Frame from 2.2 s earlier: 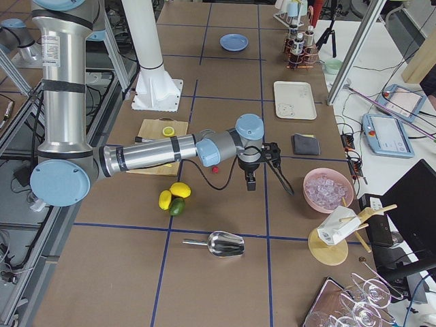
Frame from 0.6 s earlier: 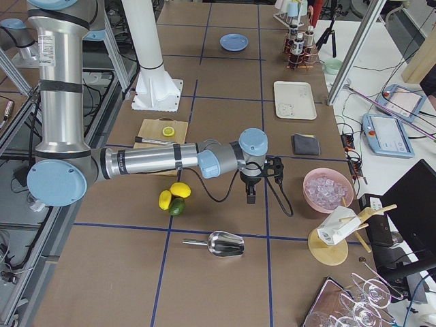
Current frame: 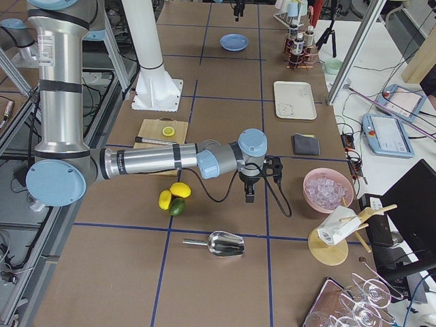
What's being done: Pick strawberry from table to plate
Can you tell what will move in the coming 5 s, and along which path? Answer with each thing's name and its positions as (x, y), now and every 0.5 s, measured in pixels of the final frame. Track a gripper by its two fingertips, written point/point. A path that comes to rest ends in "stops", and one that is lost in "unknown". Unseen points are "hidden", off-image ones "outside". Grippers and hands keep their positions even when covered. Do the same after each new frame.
blue plate: (234, 42) (234, 42) (234, 42) (233, 43) (231, 44) (229, 43) (233, 60) (237, 77) (234, 91) (234, 96) (234, 97)
robot's left gripper: (240, 19)/(235, 23) (237, 29)/(234, 34) (235, 34)/(232, 38) (234, 37)/(232, 40) (233, 39)/(233, 40) (232, 38)/(231, 38) (239, 43)/(239, 43) (235, 73)/(235, 73) (232, 87)/(232, 87) (232, 87)/(232, 88) (239, 79)/(239, 81)
robot's right gripper: (248, 178)/(249, 199) (247, 177)/(248, 198) (246, 178)/(247, 199) (246, 177)/(247, 198) (246, 177)/(246, 198) (246, 177)/(246, 198) (245, 171)/(245, 192) (242, 163)/(243, 184) (240, 158)/(242, 178) (236, 150)/(238, 169) (226, 150)/(226, 167)

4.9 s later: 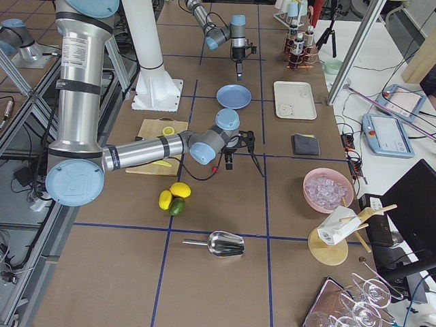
red strawberry: (215, 170) (215, 170) (216, 168) (218, 160) (220, 149) (223, 124) (226, 100) (229, 88) (231, 92) (233, 95) (234, 97)
robot's left gripper: (238, 80)/(238, 82) (239, 78)/(240, 80) (239, 78)/(240, 80) (239, 78)/(240, 80) (242, 74)/(242, 75) (252, 57)/(252, 58) (256, 43)/(254, 44) (255, 38)/(253, 40) stops
robot's right gripper: (228, 150)/(229, 167) (219, 156)/(219, 172) (215, 161)/(214, 176) (216, 166)/(216, 172) (221, 146)/(221, 151) (225, 103)/(224, 108) (224, 83)/(222, 88) (230, 90)/(228, 94) (232, 95)/(230, 98) (234, 96)/(232, 100) (237, 92)/(232, 101)

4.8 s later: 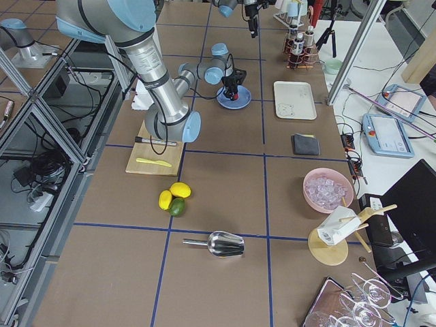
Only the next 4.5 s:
robot's left gripper: (255, 37)/(252, 39) (255, 36)/(253, 39) (256, 23)/(252, 27) (257, 2)/(251, 8) outside outside outside outside outside outside
robot's right gripper: (235, 96)/(232, 100) (242, 88)/(236, 100) (249, 107)/(245, 122) (252, 148)/(252, 167) (248, 182)/(250, 204) (246, 185)/(249, 207) stops

